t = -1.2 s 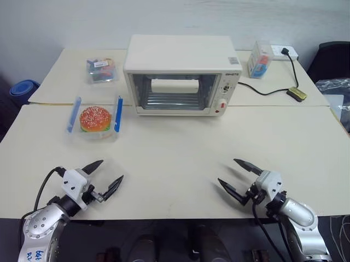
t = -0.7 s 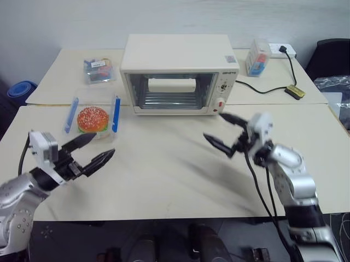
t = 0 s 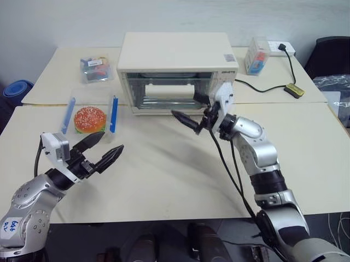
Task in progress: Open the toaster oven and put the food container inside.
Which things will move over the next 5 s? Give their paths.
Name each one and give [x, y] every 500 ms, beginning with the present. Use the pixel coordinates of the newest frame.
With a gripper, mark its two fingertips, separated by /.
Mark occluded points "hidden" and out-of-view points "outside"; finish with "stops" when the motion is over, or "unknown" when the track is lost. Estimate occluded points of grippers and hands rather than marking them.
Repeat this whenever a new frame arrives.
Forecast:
glass toaster oven door with white handle: [170, 92] [168, 111] [169, 123] [169, 133] stops
clear food container with blue clips: [90, 115] [89, 115] [90, 115] [91, 114] [92, 114] [95, 113] [98, 113] [102, 115] [102, 123] [124, 129] [160, 124]
toy hamburger: [90, 120] [89, 120] [90, 120] [91, 119] [92, 119] [95, 118] [97, 118] [96, 122] [92, 129] [114, 128] [148, 121]
left gripper: [105, 132]/[124, 145] [109, 99]/[116, 104] [133, 112]/[135, 114] [140, 133]/[145, 138] [121, 132]/[127, 139] [92, 125]/[95, 130] [82, 124]/[84, 128] [78, 125]/[79, 128] [70, 119]/[71, 122] [92, 108]/[94, 110] [126, 99]/[127, 102]
right gripper: [189, 91]/[171, 111] [186, 118]/[172, 142] [205, 141]/[193, 164] [226, 139]/[212, 162] [226, 126]/[213, 152] [219, 123]/[208, 151] [217, 124]/[206, 152] [218, 125]/[206, 153] [221, 124]/[209, 151] [230, 127]/[215, 152] [230, 134]/[215, 156]

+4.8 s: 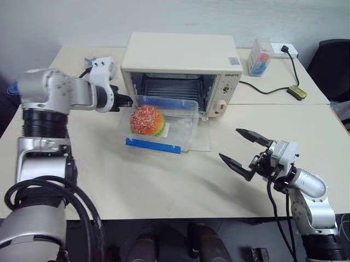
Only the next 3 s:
clear food container with blue clips: [159, 124] [161, 123] [165, 118] [170, 104] [175, 89] [174, 89] [170, 89]
toy hamburger: [148, 121] [149, 120] [155, 115] [160, 99] [165, 83] [164, 83] [159, 84]
left gripper: [132, 99]/[133, 103] [118, 99]/[119, 102] [111, 114]/[113, 117] [131, 106]/[133, 108] [150, 98]/[153, 99] [115, 128]/[125, 140] [121, 135]/[128, 160]
right gripper: [236, 129]/[219, 153] [221, 140]/[210, 160] [200, 149]/[196, 159] [191, 123]/[188, 129] [181, 97]/[179, 99] [214, 124]/[213, 126] [201, 148]/[200, 151]

